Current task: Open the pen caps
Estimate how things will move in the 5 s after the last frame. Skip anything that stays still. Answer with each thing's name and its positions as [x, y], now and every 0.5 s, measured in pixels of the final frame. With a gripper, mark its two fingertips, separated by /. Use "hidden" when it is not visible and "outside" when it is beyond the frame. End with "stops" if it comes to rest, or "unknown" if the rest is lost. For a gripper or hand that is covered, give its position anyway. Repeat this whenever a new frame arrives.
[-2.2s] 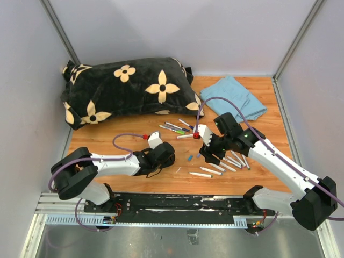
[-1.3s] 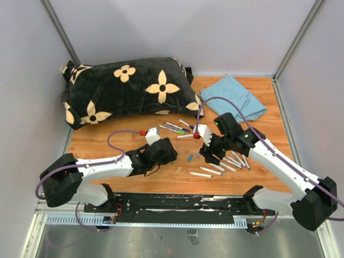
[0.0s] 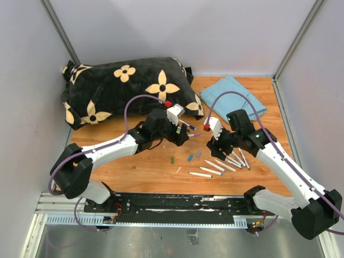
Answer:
white pen body: [186, 137] [186, 137] [186, 137] [186, 138] [186, 140] [185, 142] [183, 143] [182, 142] [182, 140] [182, 136] [180, 134]
pink pen cap: [197, 134] [197, 134] [197, 134] [196, 135] [196, 137] [195, 138] [192, 139] [190, 138] [191, 134] [190, 128] [186, 124]
robot's left gripper: [177, 129]/[189, 137] [187, 130]/[193, 137] [188, 132]/[192, 137] [189, 132]/[192, 136] [189, 135]/[191, 138] [188, 140]/[189, 142] [184, 141]/[186, 144] [185, 142]/[185, 143] [184, 136]/[185, 138] [184, 135]/[185, 136] [180, 131]/[181, 132]
robot's right gripper: [212, 155]/[217, 143] [220, 147]/[228, 138] [221, 146]/[229, 137] [221, 146]/[229, 138] [220, 147]/[228, 138] [219, 147]/[227, 138] [219, 147]/[227, 138] [219, 147]/[226, 138] [217, 148]/[224, 138] [213, 148]/[219, 137] [203, 143]/[209, 128]

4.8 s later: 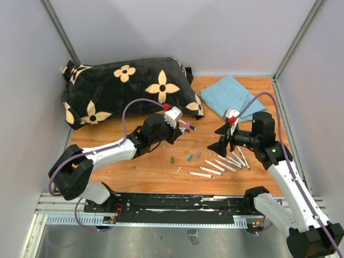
white pen body: [180, 135] [179, 134] [181, 133] [186, 133] [191, 135] [192, 137] [196, 138] [197, 144] stops
pink pen cap: [187, 126] [185, 122] [183, 120] [186, 119] [190, 121] [191, 123] [192, 127] [192, 133] stops
robot's left gripper: [181, 132]/[182, 133] [180, 131]/[181, 132] [181, 129]/[181, 129] [187, 129]/[187, 130] [192, 132]/[192, 133] [191, 132]/[193, 134] [169, 129]/[176, 141] [170, 134]/[177, 146] [172, 136]/[178, 148] [175, 137]/[180, 148] [180, 132]/[185, 142]
robot's right gripper: [208, 146]/[215, 132] [198, 143]/[204, 129] [195, 144]/[201, 131] [190, 145]/[195, 134] [189, 143]/[192, 137] [190, 142]/[190, 141] [195, 143]/[195, 142] [197, 150]/[197, 149] stops

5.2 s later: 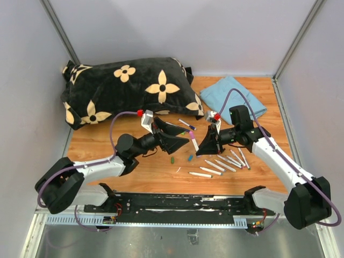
white pen body: [197, 146] [197, 147] [196, 146] [197, 146] [197, 147] [196, 149] [194, 154] [193, 162] [191, 173] [189, 179] [188, 177]
pink pen cap: [191, 135] [192, 136] [192, 135] [192, 135] [192, 136] [177, 121] [163, 117] [157, 127] [155, 141] [154, 150] [155, 157]
robot's left gripper: [185, 130]/[188, 139] [193, 132]/[194, 136] [194, 132]/[194, 133] [195, 132]/[195, 133] [194, 132]/[195, 133] [186, 129]/[186, 130] [158, 105]/[159, 106] [156, 122]/[157, 123] [154, 139]/[155, 139] [154, 148]/[155, 148] [154, 154]/[155, 154]
robot's right gripper: [196, 152]/[196, 151] [196, 153]/[196, 152] [196, 156]/[195, 149] [195, 156]/[194, 144] [194, 147]/[194, 146] [191, 144]/[191, 143] [192, 155]/[192, 153] [190, 165]/[189, 164] [188, 176]/[188, 174] [189, 182]/[189, 180] [186, 180]/[186, 178]

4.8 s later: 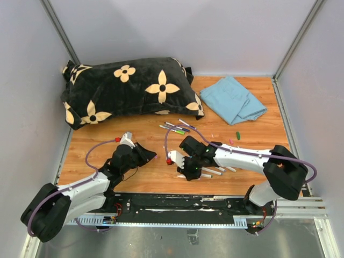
robot's left gripper: [154, 154]/[155, 153] [155, 156]/[156, 156] [157, 158]/[158, 157] [157, 159]/[158, 158] [158, 159]/[159, 158] [157, 159]/[161, 157] [154, 158]/[160, 154] [150, 149]/[161, 147] [150, 142]/[162, 142] [153, 141]/[165, 141] [156, 140]/[169, 140]
robot's right gripper: [188, 179]/[188, 177] [186, 179]/[186, 176] [186, 179]/[186, 175] [185, 180]/[186, 177] [185, 181]/[185, 176] [185, 179]/[185, 173] [190, 172]/[189, 163] [199, 158]/[200, 147] stops

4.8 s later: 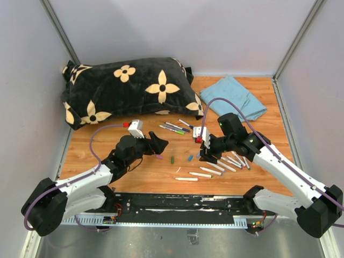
robot's left gripper: [155, 141]/[167, 141] [158, 137]/[172, 136] [160, 136]/[174, 134] [161, 136]/[174, 134] [161, 136]/[175, 134] [161, 137]/[175, 134] [161, 137]/[175, 135] [162, 137]/[176, 135] [161, 134]/[172, 131] [166, 128]/[173, 126] [165, 132]/[172, 129]

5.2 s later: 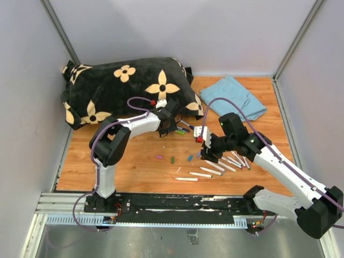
white pen with light green cap: [172, 130] [172, 130] [172, 130] [167, 131] [162, 133] [158, 133] [156, 134] stops
robot's left gripper: [165, 131]/[173, 129] [167, 129]/[176, 126] [167, 130]/[175, 128] [167, 131]/[171, 130] [160, 133]/[162, 133] [156, 134]/[158, 134] [154, 134]/[156, 134] [152, 135]/[155, 135] [152, 137]/[156, 136] [151, 138]/[158, 137] [145, 140]/[159, 139]

